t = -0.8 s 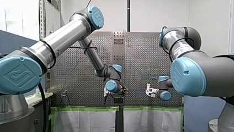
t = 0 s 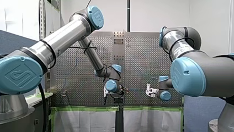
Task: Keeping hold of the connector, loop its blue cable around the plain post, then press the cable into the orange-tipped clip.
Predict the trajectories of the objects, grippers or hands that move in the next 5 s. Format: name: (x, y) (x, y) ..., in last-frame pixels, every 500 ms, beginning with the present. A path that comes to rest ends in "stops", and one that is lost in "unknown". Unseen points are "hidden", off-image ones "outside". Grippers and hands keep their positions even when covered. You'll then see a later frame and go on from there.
robot's left gripper: (123, 91) (122, 92) (120, 86) (116, 78) (113, 71) (109, 64) (104, 58) (100, 69) (95, 77) (91, 78) (92, 77)
robot's right gripper: (153, 91) (153, 91) (153, 91) (153, 91) (153, 91) (153, 92) (153, 92) (154, 92) (154, 93) (158, 90) (157, 81)

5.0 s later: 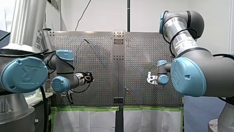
thin blue cable with connector: (107, 68) (107, 68) (107, 67) (107, 68) (105, 73) stops
robot's right gripper: (157, 81) (157, 71) (158, 63) (158, 55) (159, 63) (159, 66) stops

